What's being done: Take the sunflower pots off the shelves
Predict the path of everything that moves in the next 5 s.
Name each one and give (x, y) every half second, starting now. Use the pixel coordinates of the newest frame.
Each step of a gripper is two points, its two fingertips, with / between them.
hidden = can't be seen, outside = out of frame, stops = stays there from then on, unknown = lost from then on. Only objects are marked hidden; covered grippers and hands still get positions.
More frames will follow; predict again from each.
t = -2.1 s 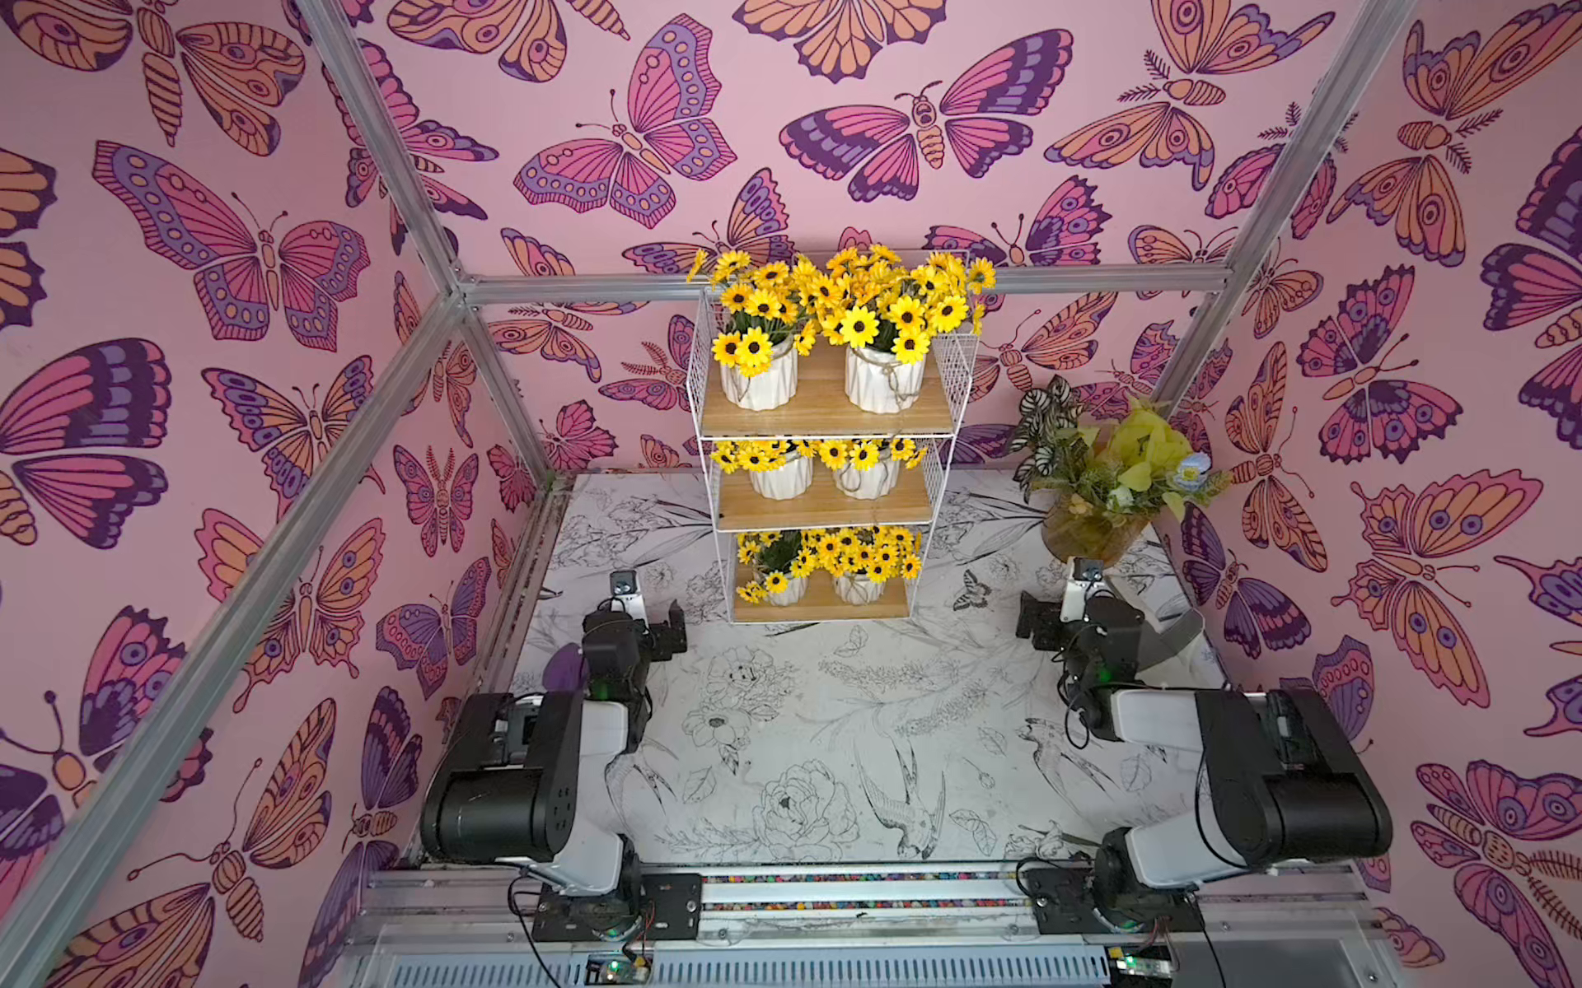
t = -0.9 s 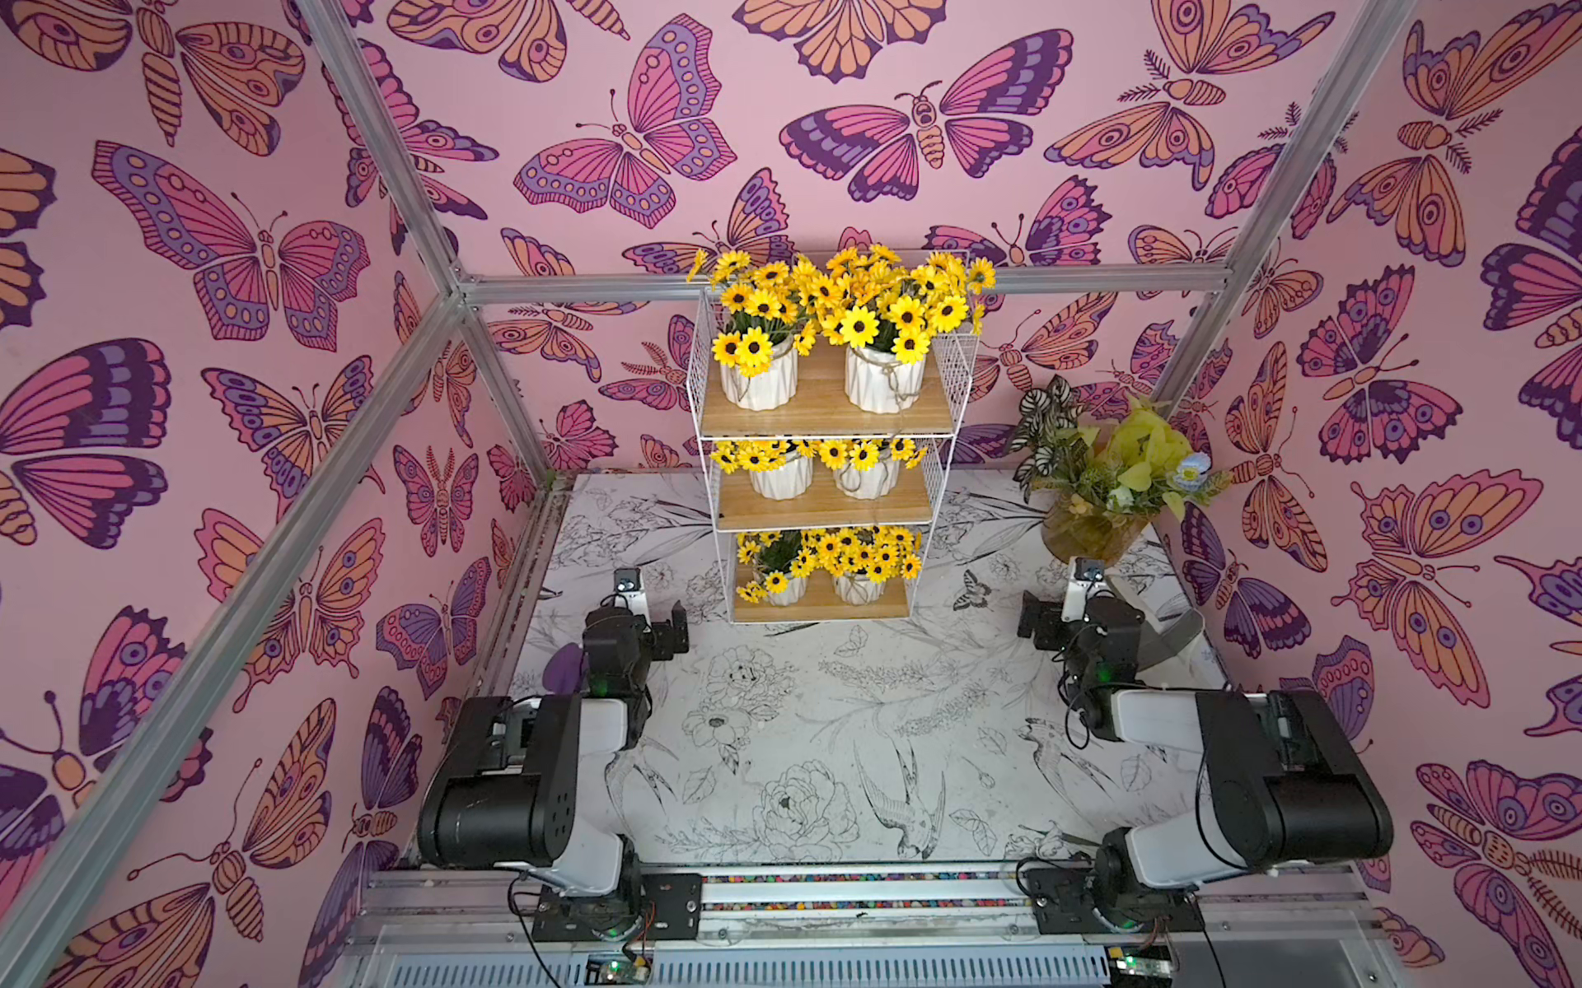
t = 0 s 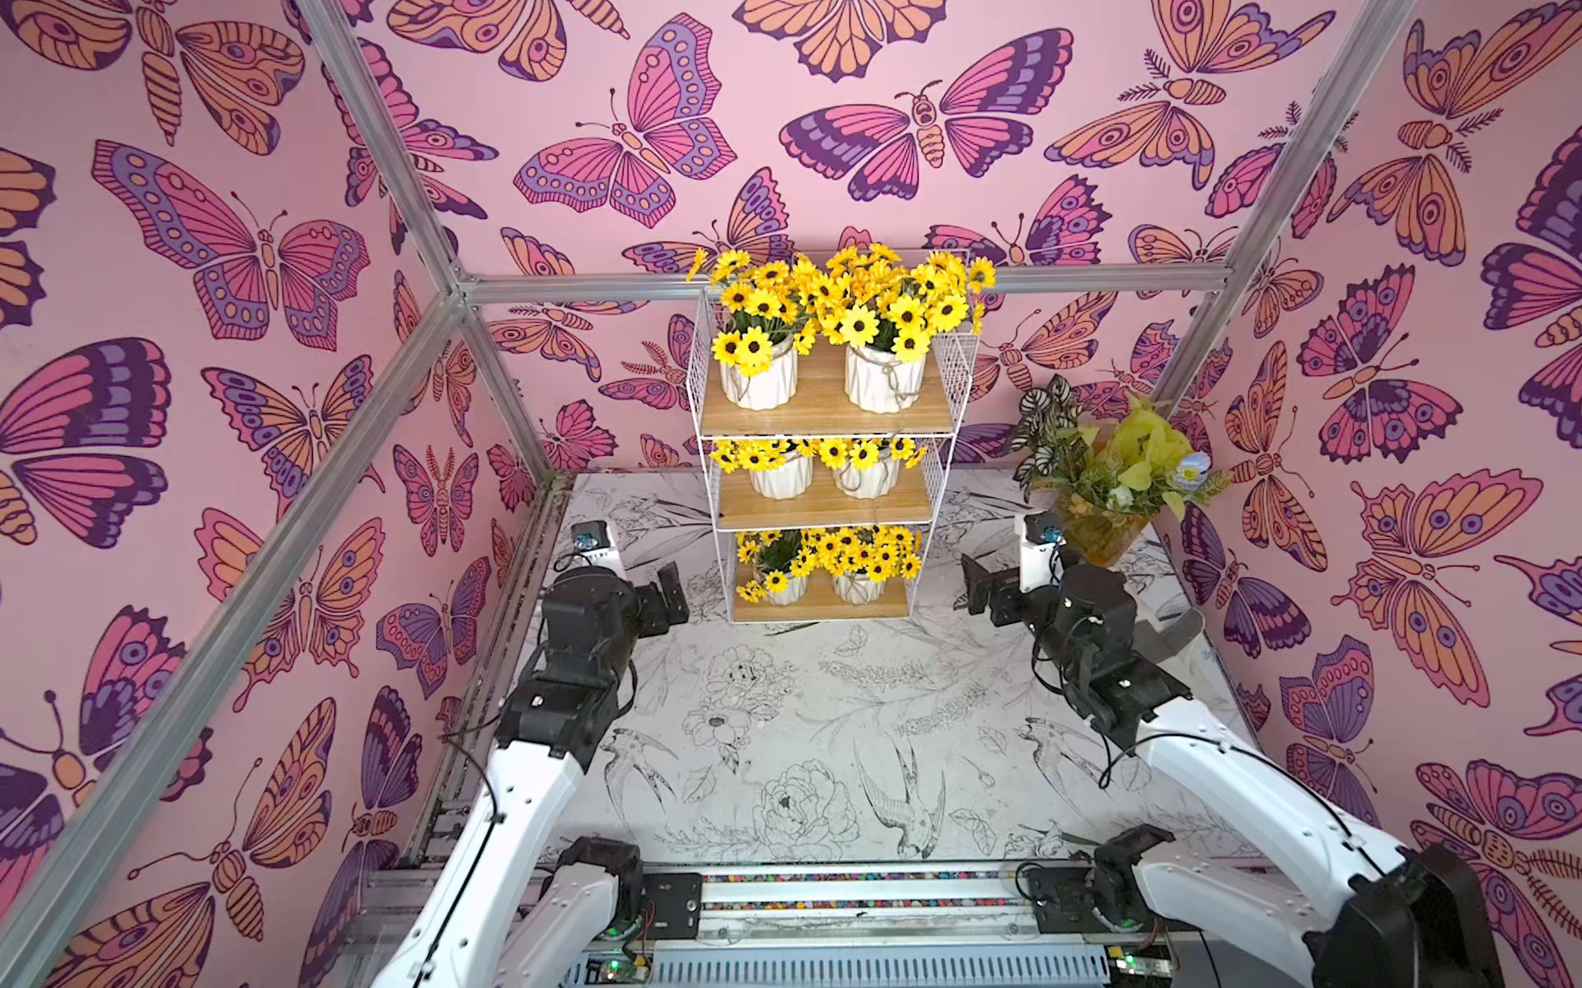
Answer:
robot's left gripper: (602, 579)/(672, 566) (640, 581)/(711, 590) (702, 510)/(770, 535) (803, 462)/(873, 498) (839, 420)/(910, 453) (858, 383)/(931, 412) (863, 368)/(937, 393) (870, 348)/(944, 369) (869, 339)/(942, 357) stops
robot's right gripper: (969, 559)/(1034, 545) (920, 573)/(983, 533) (925, 537)/(996, 493) (936, 502)/(1015, 463) (942, 494)/(1023, 456) (948, 498)/(1030, 459) (957, 501)/(1039, 463) (958, 503)/(1041, 467) (960, 503)/(1043, 468) (955, 505)/(1037, 471) (957, 515)/(1039, 482)

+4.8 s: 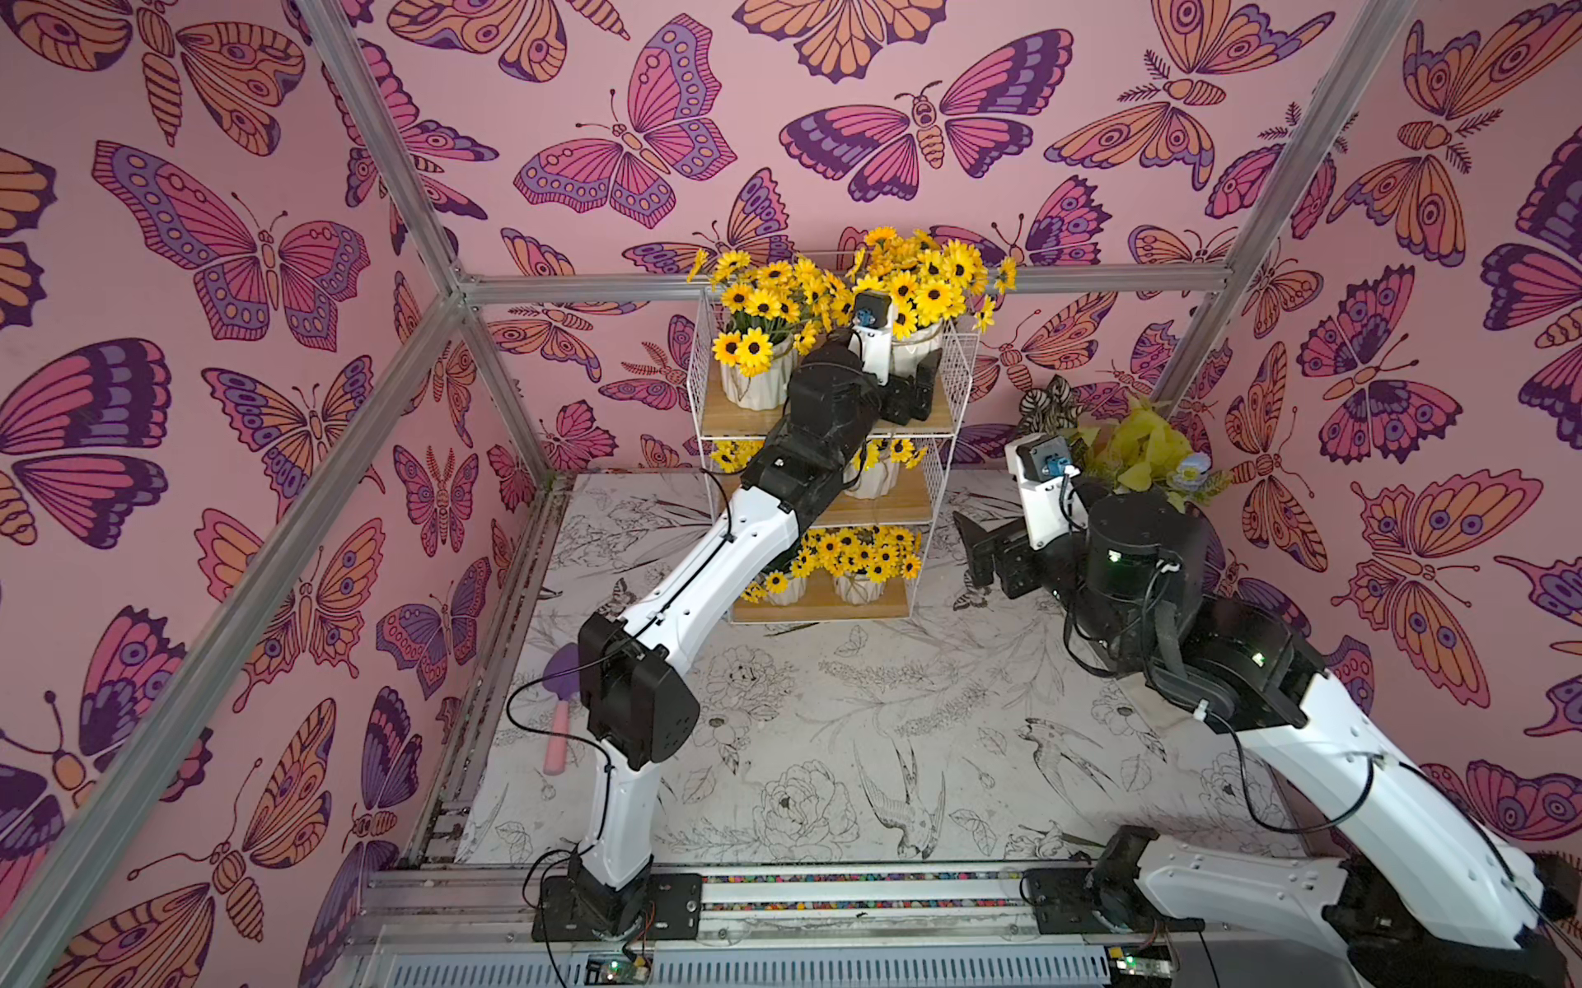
white sunflower pot: (912, 306) (910, 320) (908, 335) (910, 336) (912, 330) (912, 329) (902, 344) (896, 389) (940, 513) (978, 575) (1004, 590)
robot's left gripper: (875, 335)/(941, 352) (872, 347)/(937, 368) (865, 369)/(931, 395) (866, 362)/(936, 388) (872, 351)/(946, 377) (875, 348)/(944, 371) (866, 361)/(935, 387) (862, 392)/(927, 429) (907, 518)/(958, 565) (953, 584)/(994, 629) (986, 601)/(1023, 641)
robot's right gripper: (958, 511)/(1040, 478) (956, 512)/(1037, 480) (950, 515)/(1031, 483) (947, 516)/(1027, 486) (944, 517)/(1023, 487) (944, 518)/(1023, 487) (947, 516)/(1027, 486) (981, 518)/(1065, 491) (1052, 563)/(1144, 547) (1084, 569)/(1181, 561) (1077, 576)/(1172, 567)

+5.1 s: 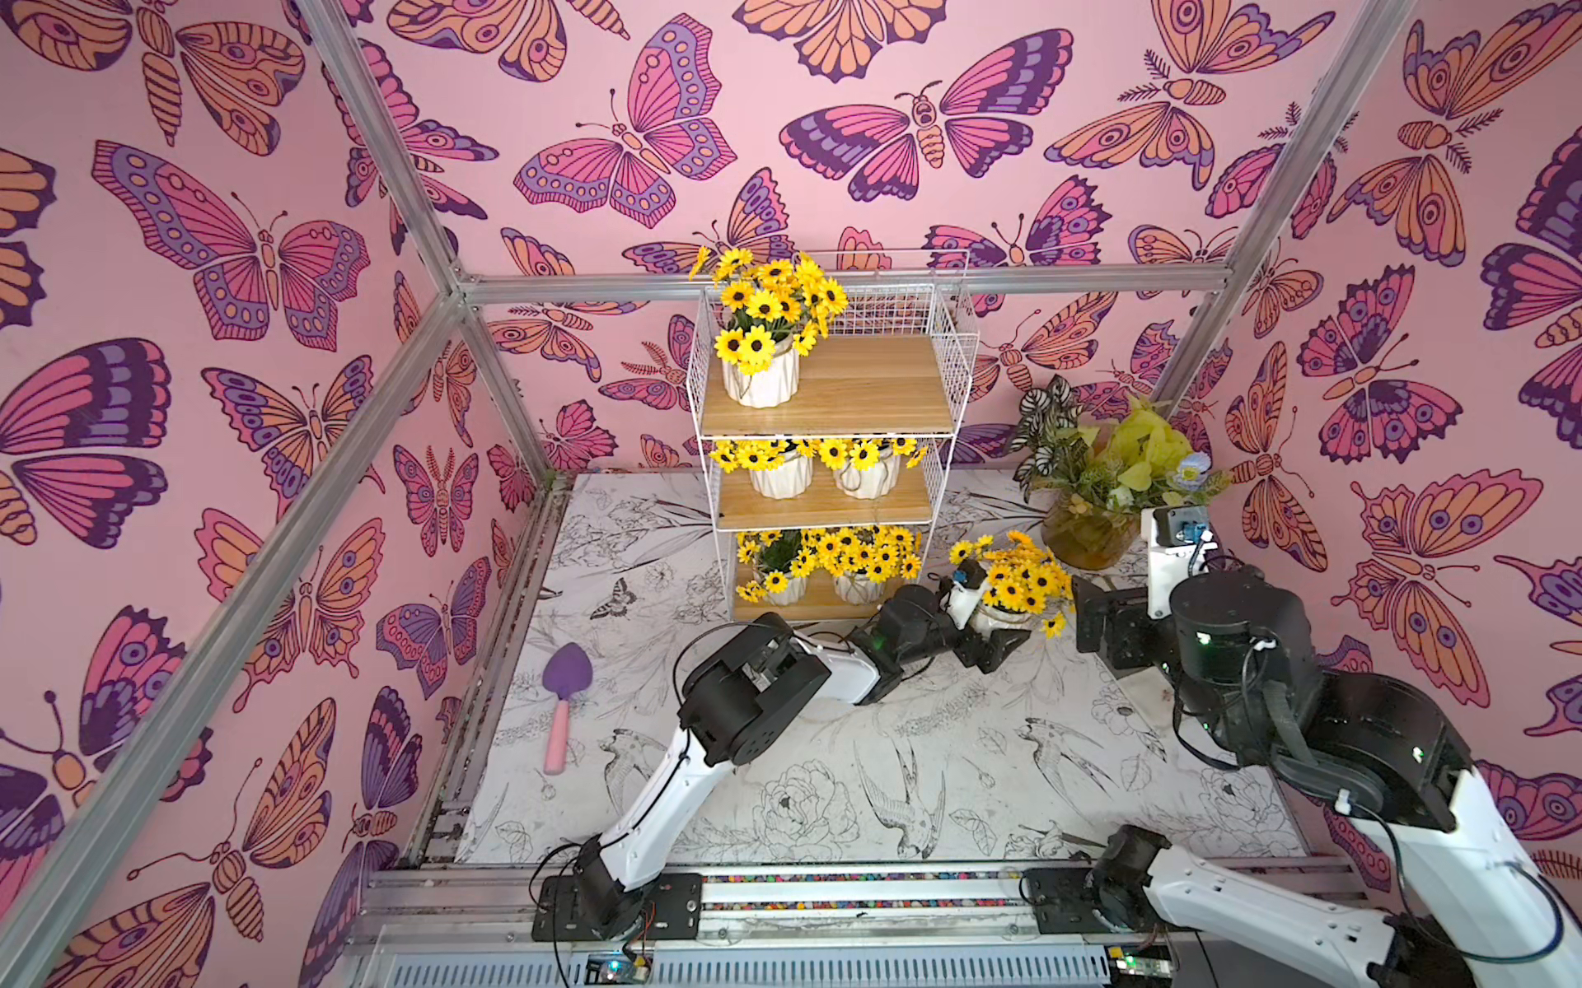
white sunflower pot: (1009, 588) (1021, 574) (1023, 556) (1023, 557) (1016, 574) (1013, 587) (1013, 591) stops
robot's left gripper: (997, 594)/(1033, 634) (1008, 582)/(1042, 619) (1011, 565)/(1045, 595) (1010, 572)/(1047, 602) (1003, 581)/(1042, 612) (998, 590)/(1039, 627) (999, 592)/(1042, 627) (999, 593)/(1043, 630) (996, 593)/(1042, 630) (986, 603)/(1031, 640) (964, 614)/(1009, 656)
robot's right gripper: (1075, 580)/(1170, 571) (1067, 576)/(1159, 570) (1061, 568)/(1153, 563) (1065, 572)/(1156, 567) (1063, 579)/(1154, 574) (1054, 595)/(1140, 590) (1048, 609)/(1131, 603) (1038, 621)/(1119, 613) (1038, 622)/(1120, 615) (1041, 627)/(1122, 619) (1030, 620)/(1111, 610)

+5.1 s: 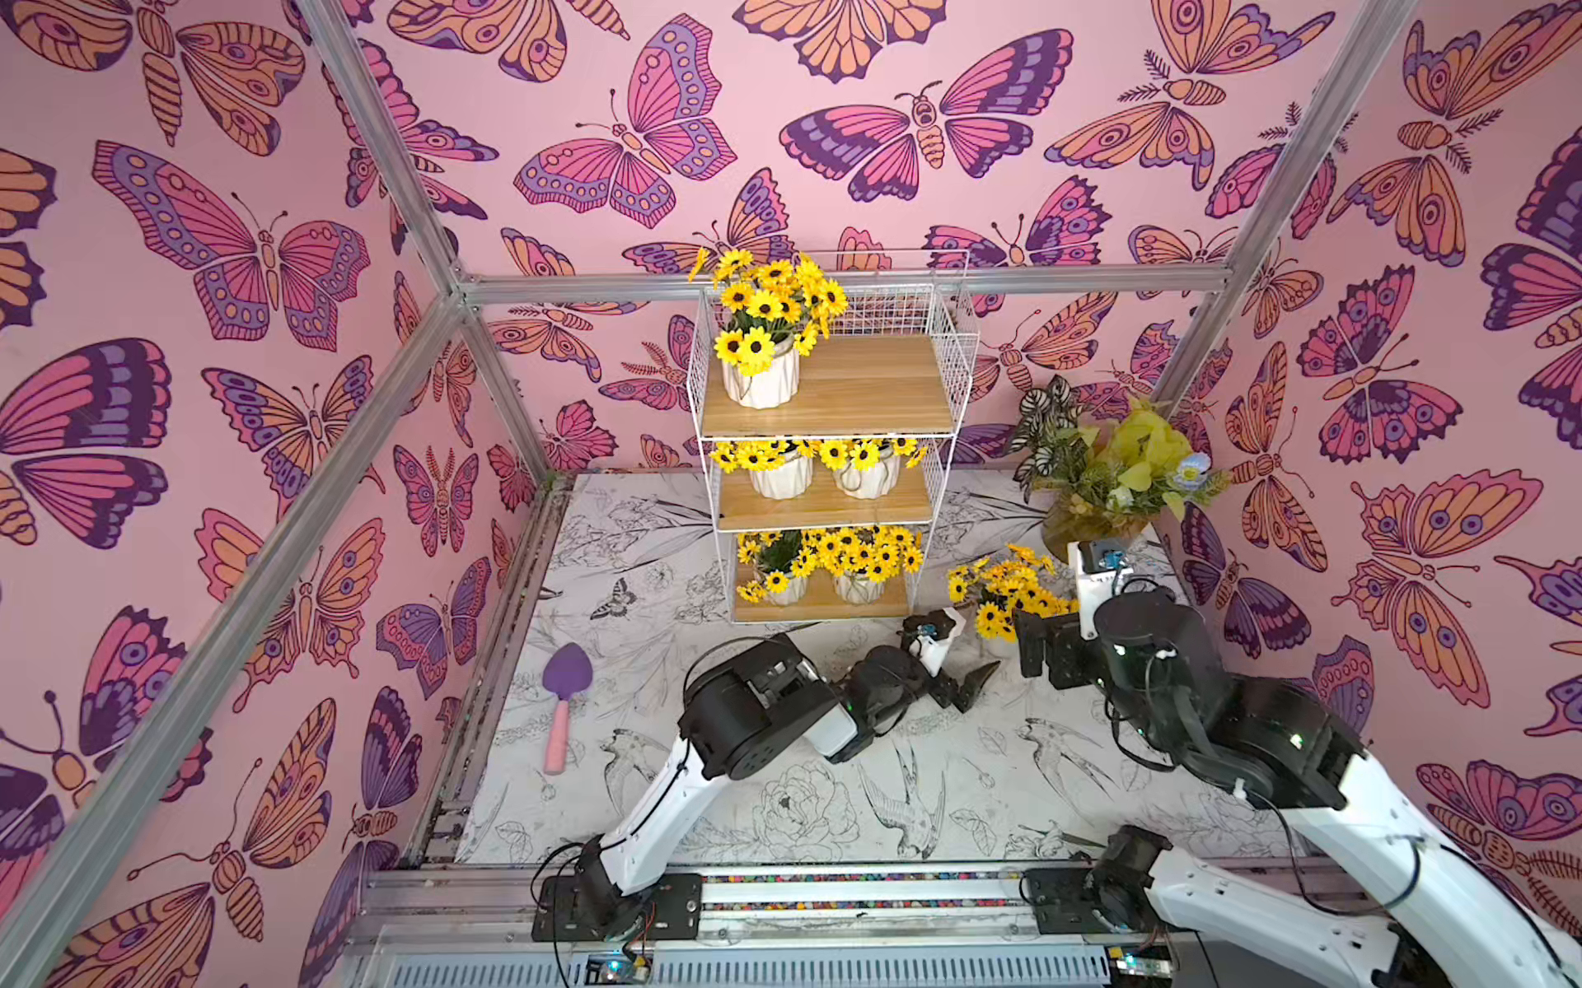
robot's left gripper: (957, 621)/(1001, 665) (907, 618)/(955, 670) (819, 592)/(883, 641) (718, 536)/(795, 565) (689, 518)/(766, 536) (693, 509)/(769, 527) (702, 502)/(776, 518) (693, 498)/(768, 512) (680, 496)/(757, 506) stops
robot's right gripper: (1016, 613)/(1096, 601) (970, 575)/(1047, 554) (909, 512)/(983, 482) (800, 430)/(870, 396) (745, 414)/(810, 377) (738, 383)/(803, 349) (729, 369)/(791, 338) (717, 363)/(778, 331) (708, 361)/(766, 330) (715, 368)/(770, 336) (729, 380)/(785, 345)

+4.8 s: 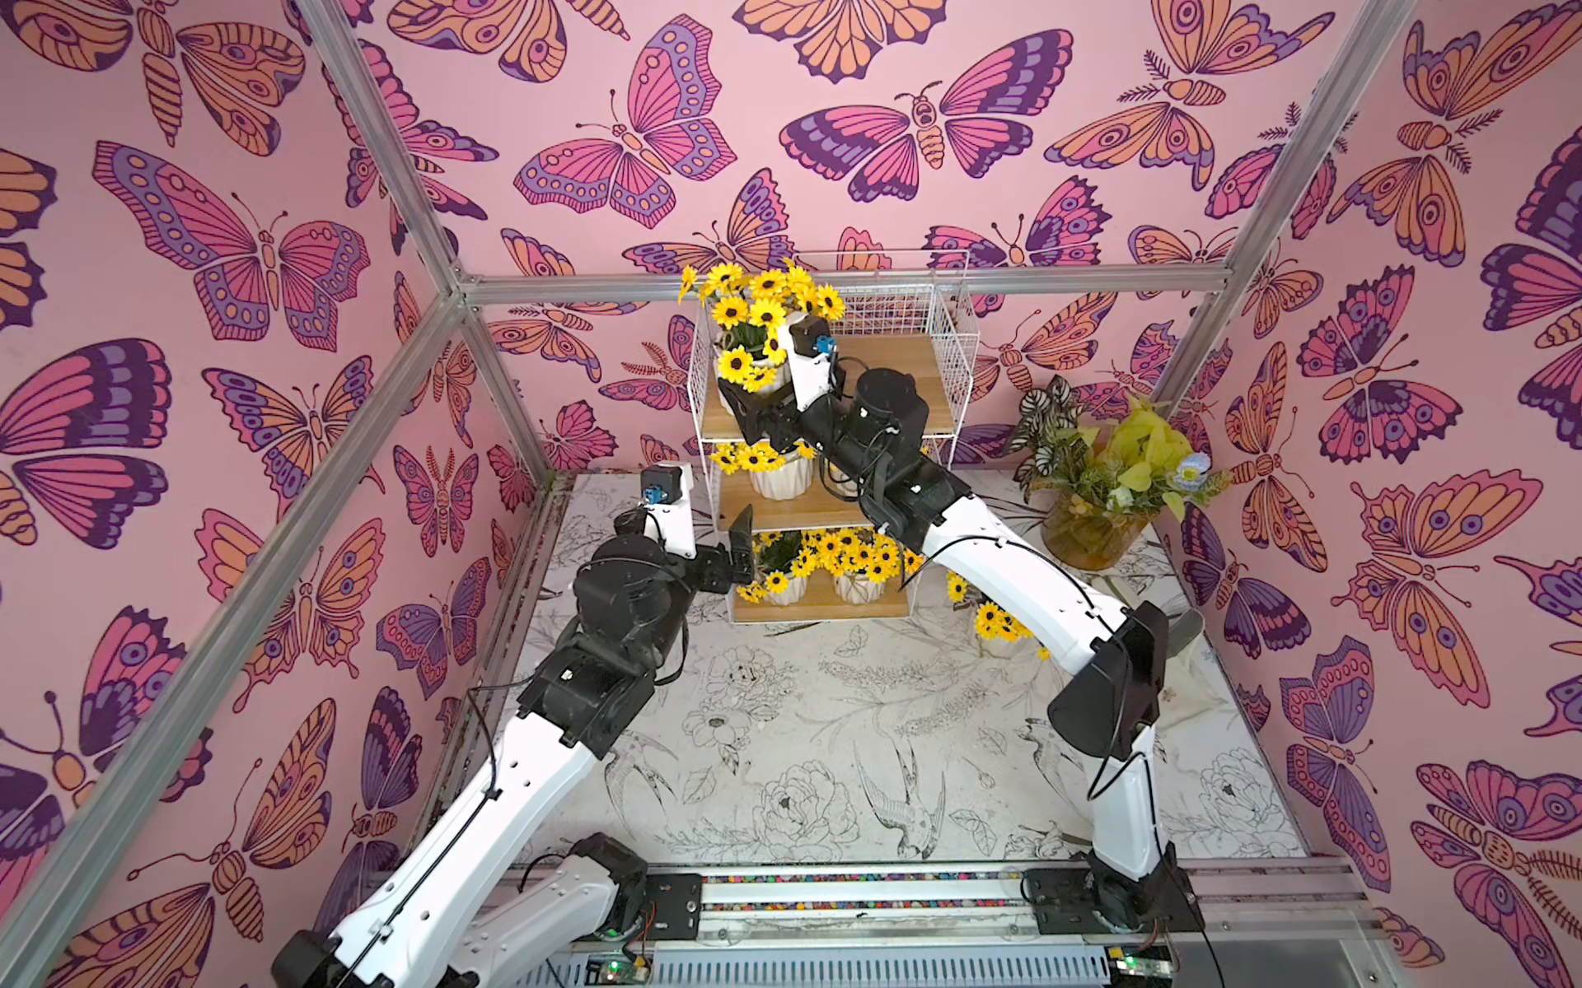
white sunflower pot: (761, 341) (761, 341) (756, 341) (779, 361) (798, 425) (774, 516) (720, 565) (680, 594) (654, 605) stops
robot's left gripper: (671, 498)/(749, 508) (671, 502)/(748, 511) (671, 503)/(748, 512) (655, 501)/(735, 509) (642, 515)/(724, 523) (618, 538)/(701, 543) (595, 582)/(676, 583) (589, 606)/(669, 605) (591, 611)/(671, 609) stops
robot's right gripper: (726, 376)/(782, 342) (719, 379)/(778, 341) (713, 374)/(769, 338) (734, 394)/(790, 355) (757, 467)/(808, 416) (737, 562)/(780, 509) (689, 623)/(727, 575) (657, 634)/(694, 593) (629, 656)/(664, 616) (611, 650)/(646, 611) (612, 650)/(649, 614)

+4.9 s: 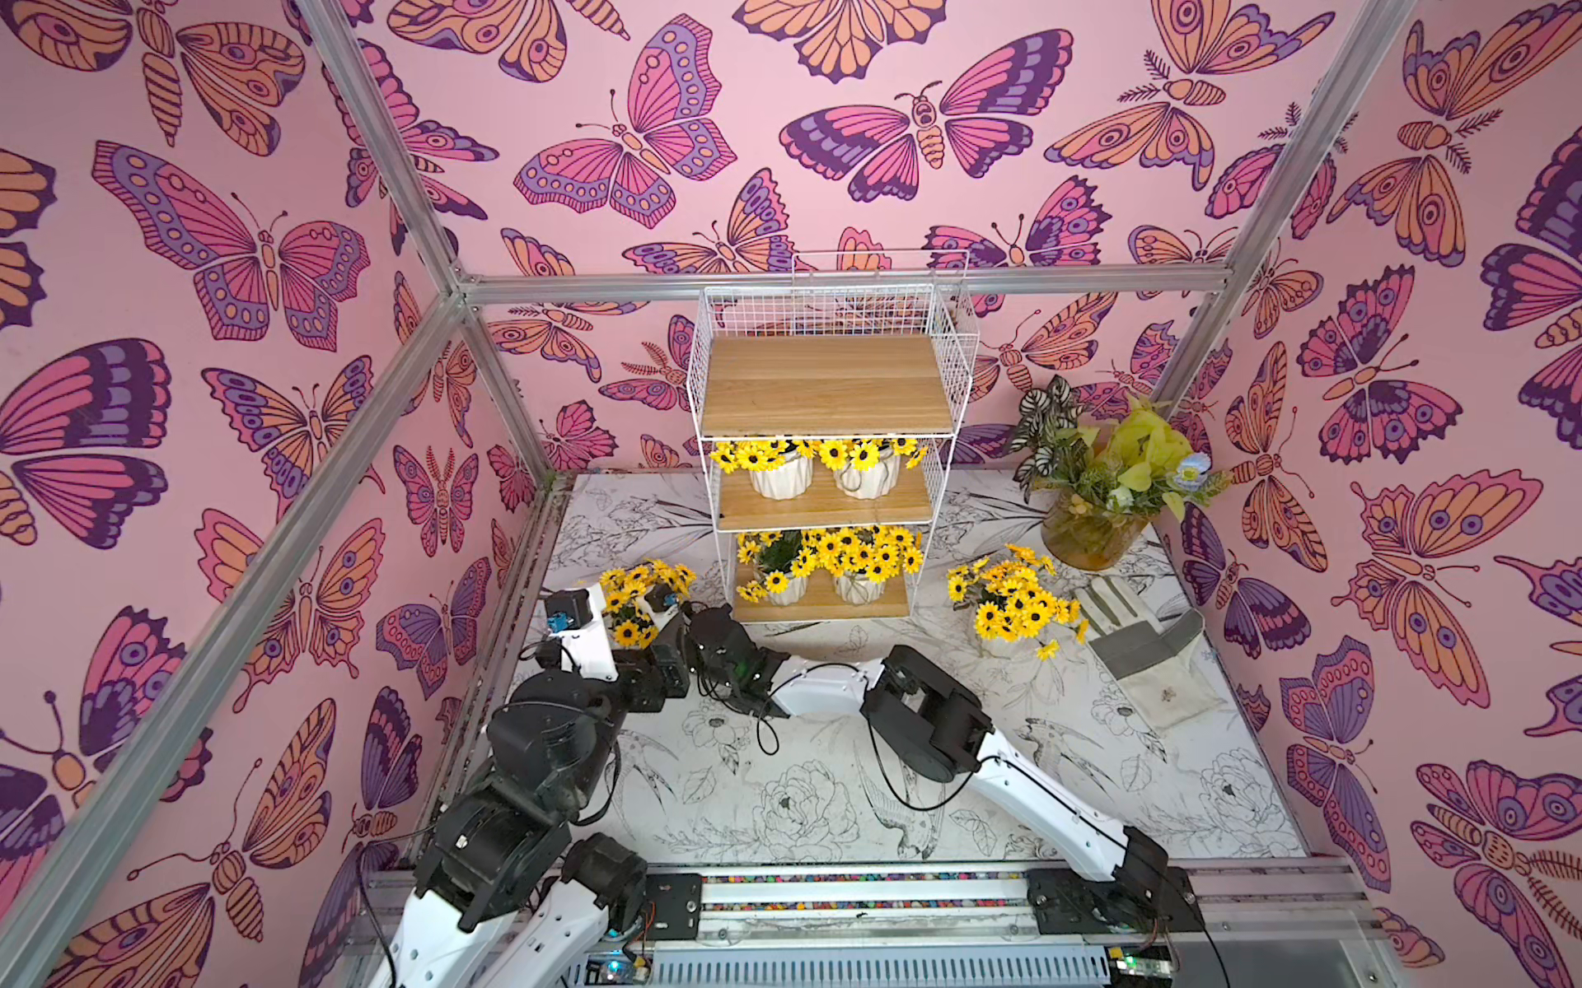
robot's left gripper: (600, 618)/(679, 615) (601, 620)/(679, 617) (594, 625)/(673, 622) (600, 629)/(678, 627) (600, 631)/(678, 631) (608, 608)/(687, 609) (673, 557)/(745, 564) (760, 525)/(827, 543) (830, 517)/(891, 542) (852, 488)/(913, 514) (854, 466)/(917, 485)
robot's right gripper: (612, 650)/(649, 613) (615, 661)/(655, 623) (621, 667)/(661, 626) (629, 680)/(667, 637) (646, 701)/(681, 654) (691, 701)/(726, 648) (790, 654)/(838, 606) (888, 627)/(950, 586) (931, 624)/(999, 590) (940, 631)/(1008, 599) (947, 636)/(1016, 605)

